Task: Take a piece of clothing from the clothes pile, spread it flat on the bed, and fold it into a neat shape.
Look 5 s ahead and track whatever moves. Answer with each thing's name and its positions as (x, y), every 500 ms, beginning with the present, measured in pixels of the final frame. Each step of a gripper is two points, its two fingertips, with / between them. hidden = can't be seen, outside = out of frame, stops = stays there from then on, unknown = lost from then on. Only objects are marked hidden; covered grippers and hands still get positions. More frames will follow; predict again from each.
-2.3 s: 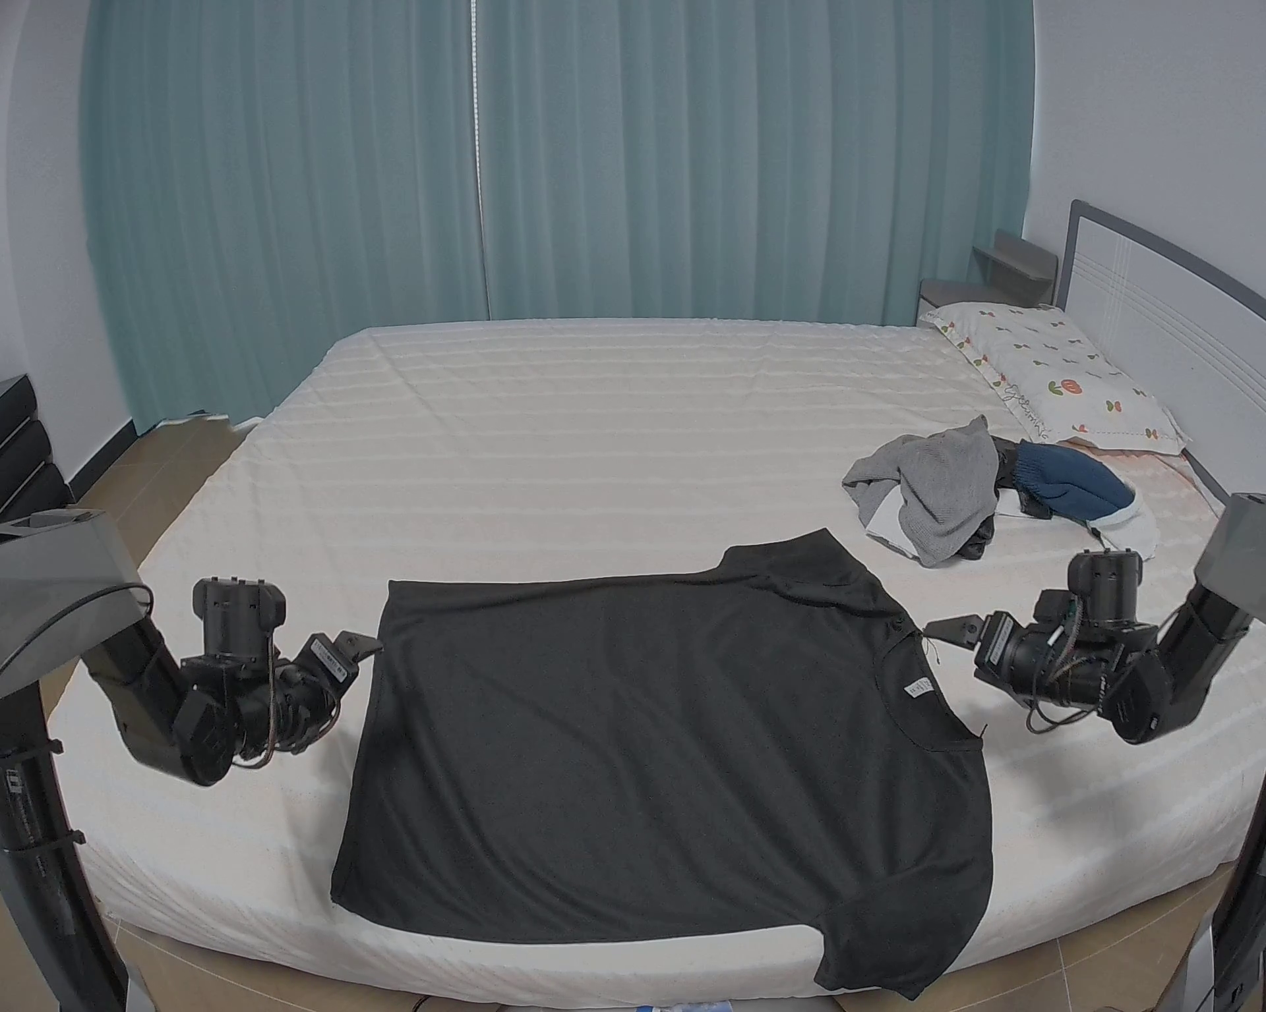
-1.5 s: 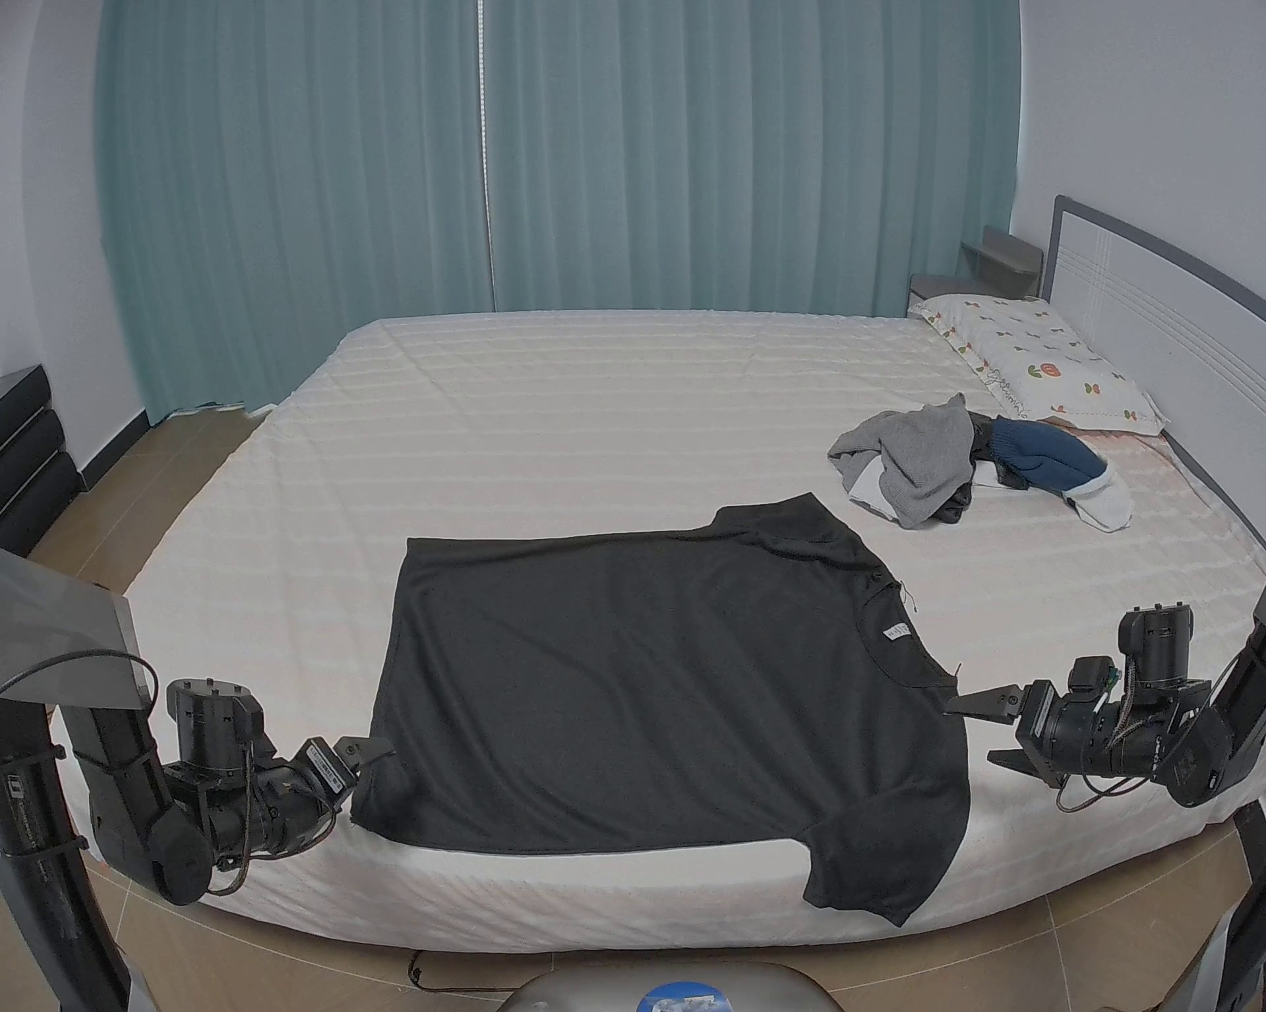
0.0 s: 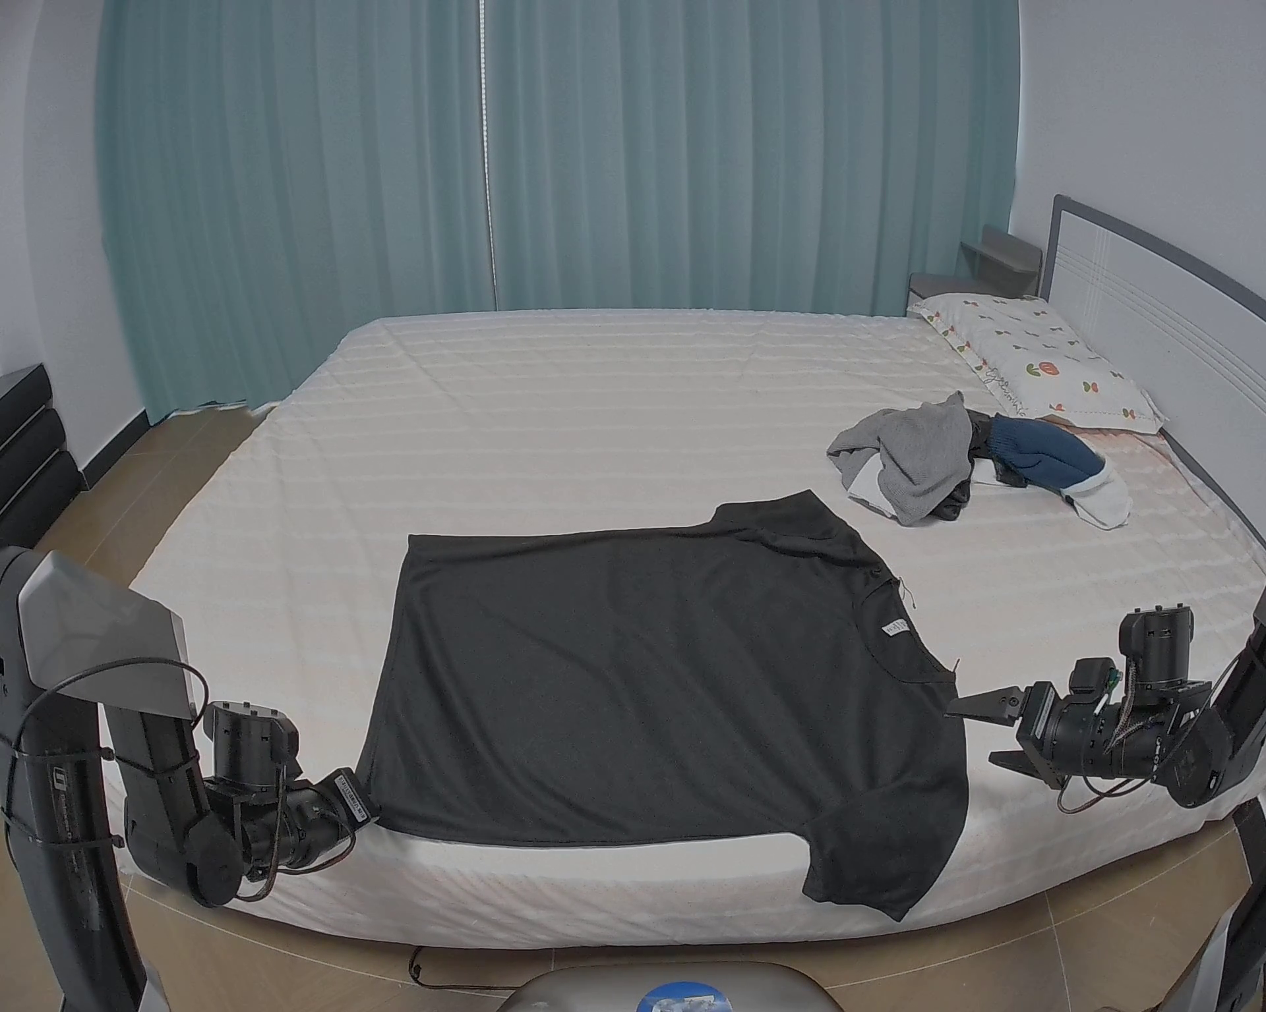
robot's right gripper: (954, 701)/(994, 748) (941, 732)/(987, 769) (922, 738)/(973, 772) (943, 730)/(948, 733) (935, 684)/(938, 686) (914, 662)/(959, 694) (924, 729)/(970, 752) (913, 778)/(960, 792) (902, 782)/(940, 792) (946, 800)/(948, 801) (957, 832)/(960, 833)

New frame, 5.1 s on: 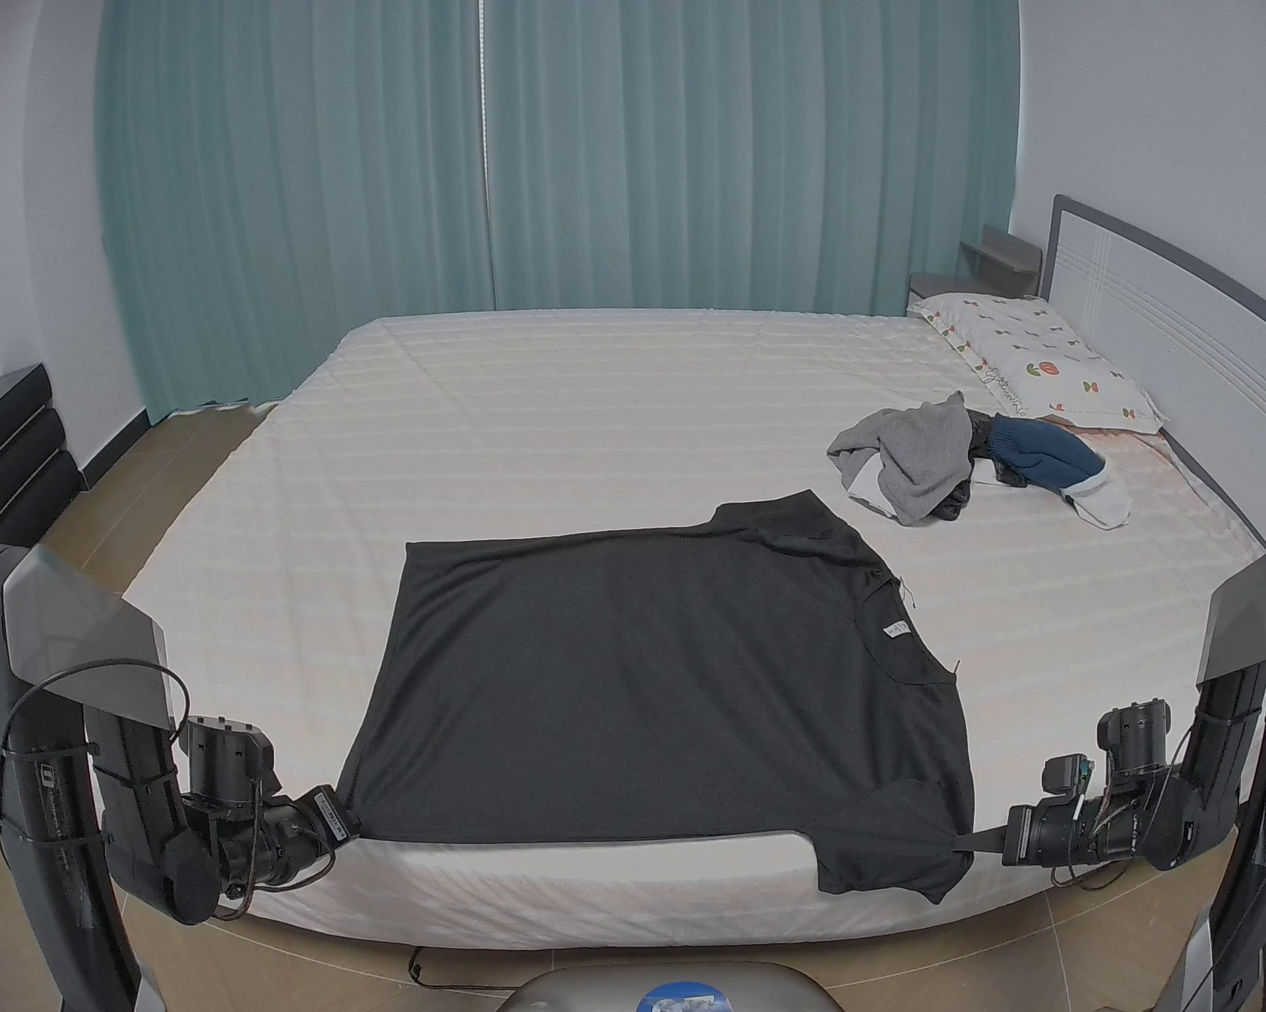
black t-shirt: (678, 694) (674, 707) (671, 719) (672, 733) (669, 749) (667, 747) (668, 726) (668, 706) (669, 701) (661, 699) (657, 698)
robot's left gripper: (346, 823)/(351, 820) (335, 837)/(340, 835) (322, 855)/(327, 854) (314, 865)/(319, 864) (305, 904)/(311, 904) (295, 846)/(300, 846) (286, 774)/(290, 772) (283, 745)/(287, 743) (286, 752)/(291, 750) (303, 732)/(307, 730) (320, 727)/(325, 725)
robot's right gripper: (959, 836)/(961, 837) (964, 859)/(967, 859) (967, 878)/(970, 878) (975, 890)/(978, 889) (981, 908)/(984, 907) (984, 875)/(987, 874) (985, 760)/(987, 760) (984, 739)/(986, 740) (986, 747)/(988, 748) (965, 705)/(967, 706) (934, 687)/(936, 687)

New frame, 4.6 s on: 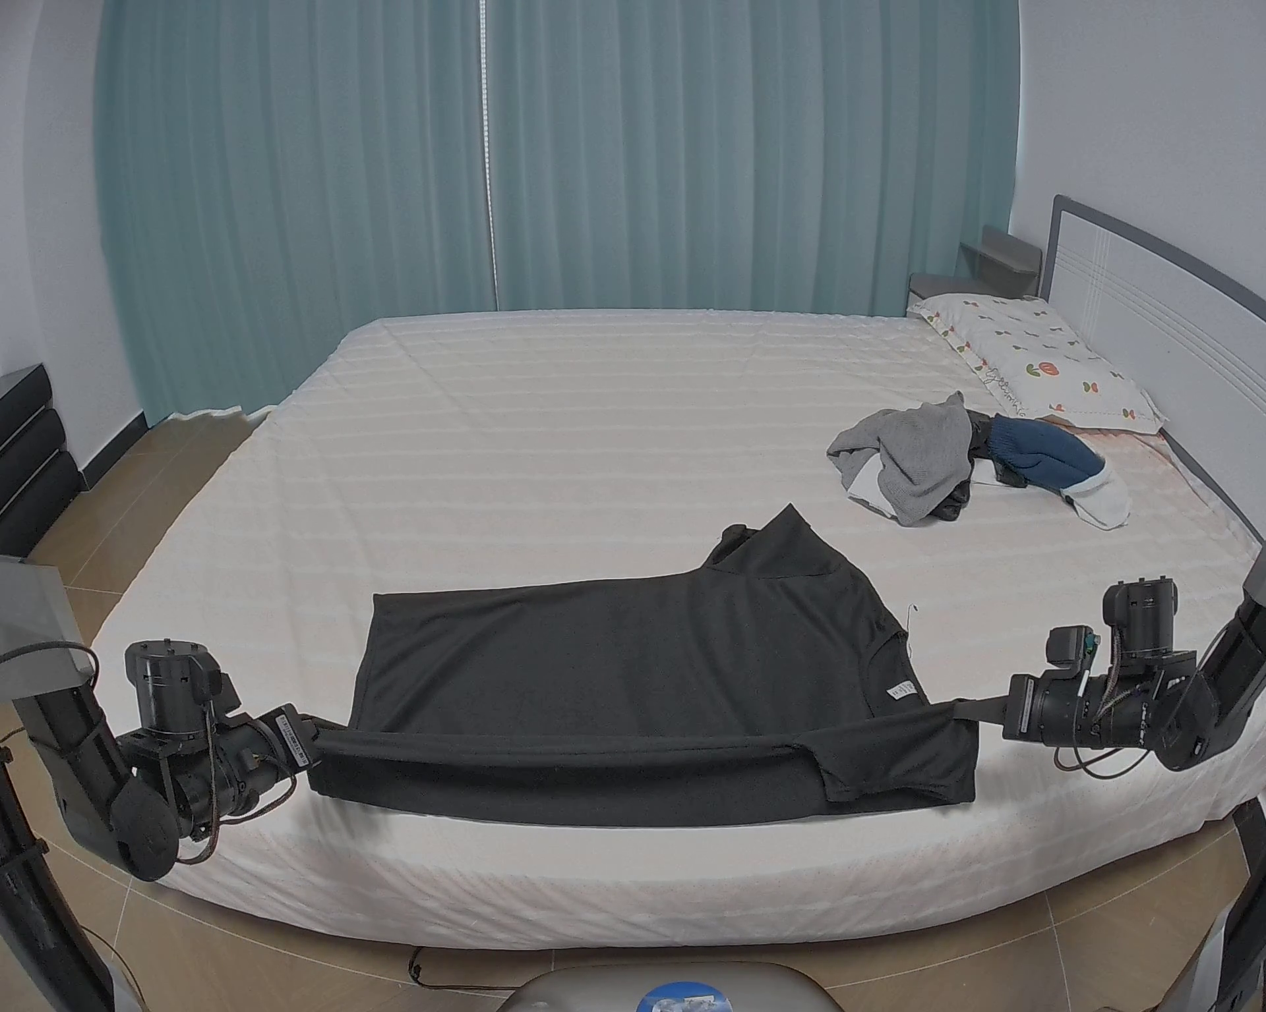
black t-shirt: (659, 698) (657, 698) (657, 695) (657, 694) (659, 694) (663, 694) (674, 702) (682, 725) (683, 737) stops
robot's left gripper: (305, 731)/(310, 728) (323, 725)/(328, 723) (330, 720)/(335, 717) (317, 735)/(371, 694) (303, 726)/(356, 667) (309, 762)/(348, 690) (312, 778)/(349, 702) (329, 781)/(368, 707) (400, 819)/(457, 755) (399, 803)/(461, 743) (386, 751)/(444, 686)
robot's right gripper: (959, 696)/(962, 697) (931, 685)/(934, 685) (917, 674)/(920, 675) (898, 667)/(924, 683) (914, 660)/(956, 714) (950, 685)/(986, 749) (960, 684)/(993, 748) (958, 689)/(991, 753) stops

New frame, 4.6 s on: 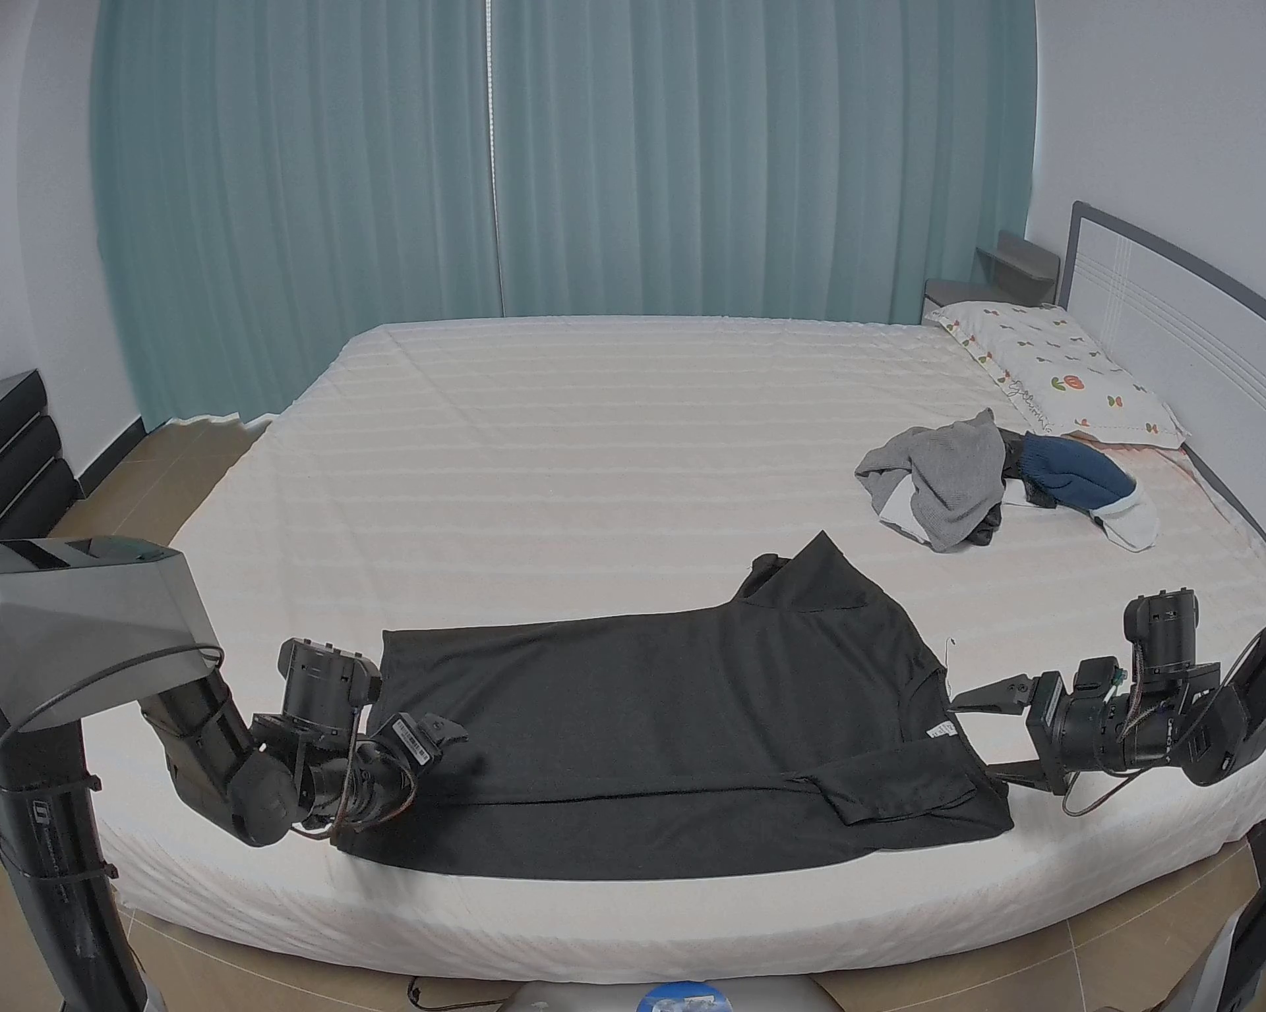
robot's left gripper: (398, 790)/(459, 730) (377, 740)/(434, 674) (348, 728)/(398, 658) (351, 760)/(407, 697) (378, 747)/(382, 744) (359, 739)/(363, 736) stops
robot's right gripper: (957, 696)/(992, 759) (958, 695)/(993, 759) (957, 698)/(992, 761) (956, 705)/(992, 765) (956, 705)/(991, 766) (952, 685)/(989, 743) (924, 690)/(971, 726) (899, 710)/(948, 737) (902, 713)/(950, 739) (938, 728)/(940, 729) (966, 713)/(969, 715)

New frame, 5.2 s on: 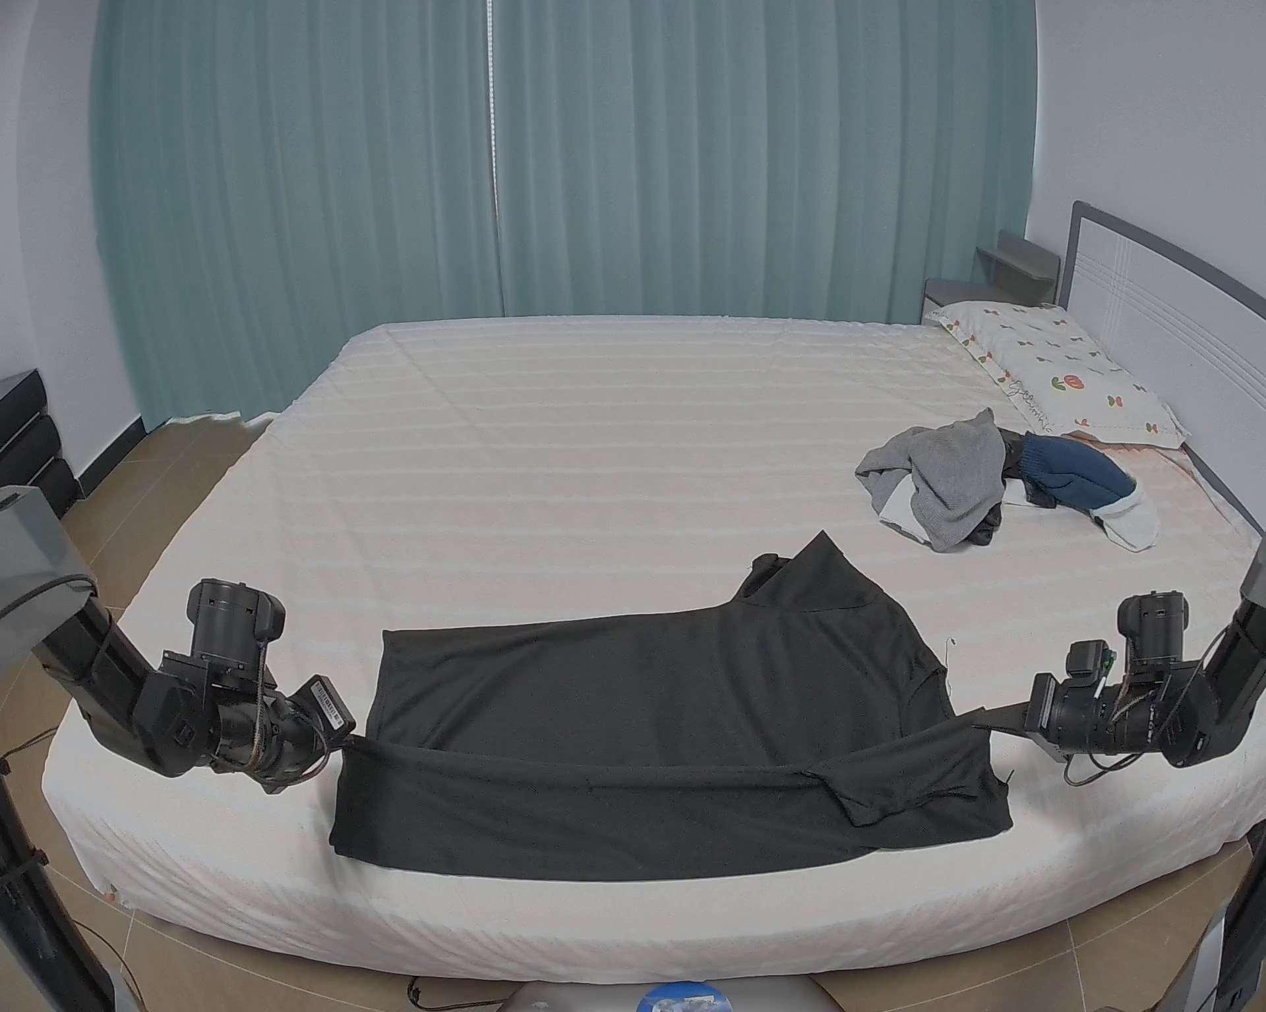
robot's left gripper: (341, 743)/(345, 739) (319, 772)/(324, 770) (302, 806)/(307, 805) (310, 833)/(315, 832) (311, 819)/(317, 819) (322, 785)/(327, 783) (348, 772)/(352, 770) (346, 766)/(350, 764) (360, 757)/(364, 755) (335, 777)/(404, 730) (348, 782)/(409, 726)
robot's right gripper: (984, 710)/(986, 712) (1018, 725)/(1020, 727) (1035, 741)/(1037, 742) (1048, 755)/(1049, 756) (1045, 757)/(1047, 758) (1019, 723)/(1021, 724) (990, 711)/(993, 713) (979, 705)/(981, 706) (959, 708)/(962, 709) (932, 689)/(971, 724) (940, 698)/(979, 757)

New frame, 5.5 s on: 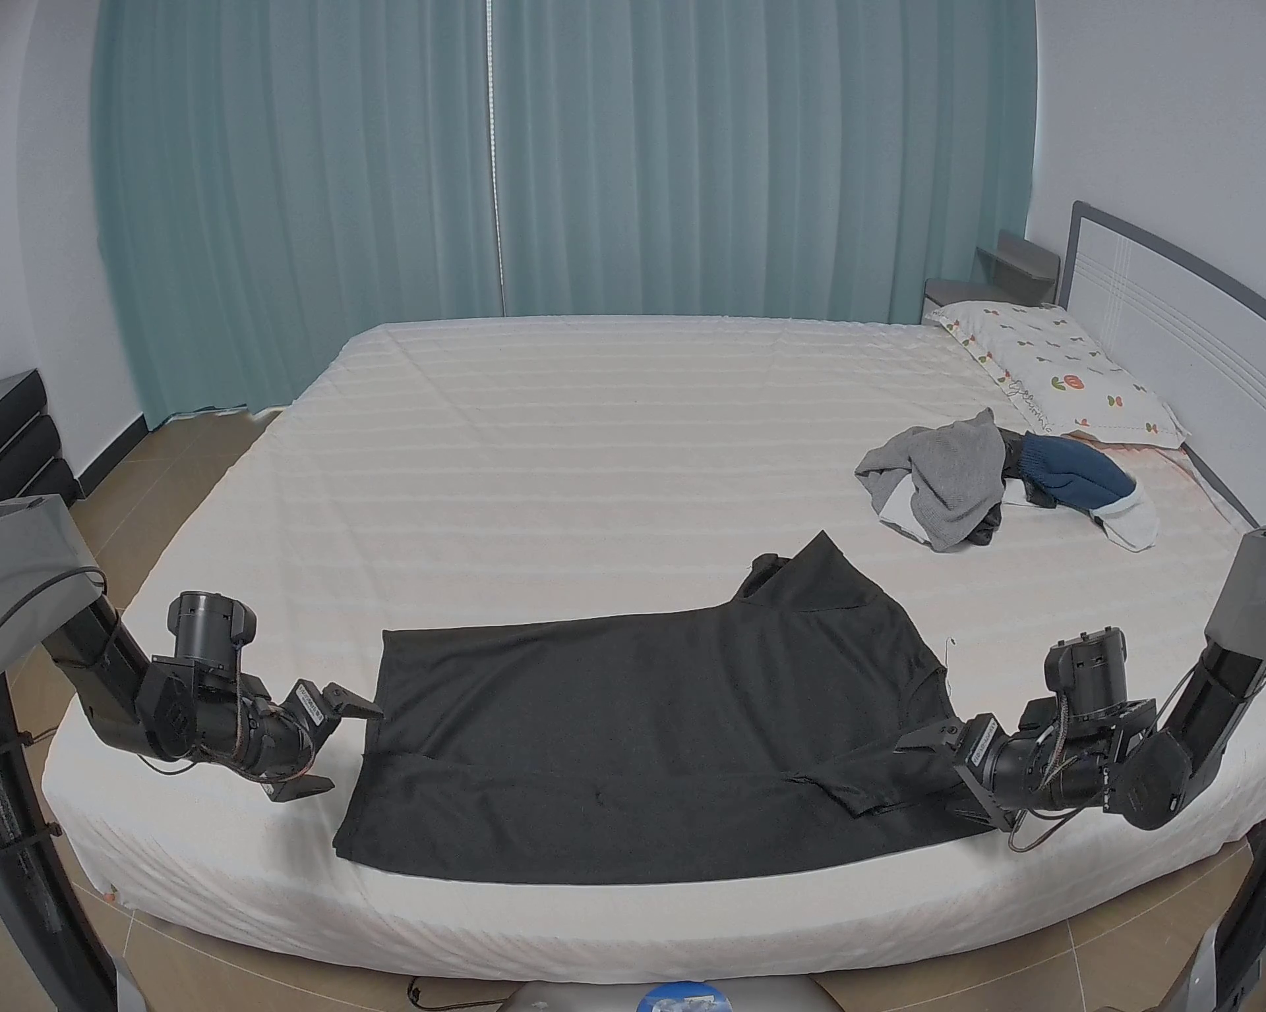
black t-shirt: (680, 739) (680, 739) (680, 739) (680, 739) (680, 739) (680, 739) (680, 739) (679, 738) (704, 743) (692, 743) (661, 757)
robot's left gripper: (330, 782)/(378, 716) (329, 783)/(377, 717) (329, 783)/(377, 717) (330, 783)/(378, 717) (330, 783)/(378, 717) (330, 783)/(378, 717) (330, 777)/(377, 711) (327, 770)/(371, 701) (329, 773)/(372, 700) (335, 763)/(377, 688) (331, 747)/(369, 668)
robot's right gripper: (903, 735)/(950, 794) (882, 748)/(930, 804) (895, 743)/(923, 781) (916, 769)/(919, 772) (924, 791)/(929, 798) (906, 767)/(955, 826) (900, 705)/(944, 764) (909, 681)/(950, 743) (928, 667)/(965, 732) stops

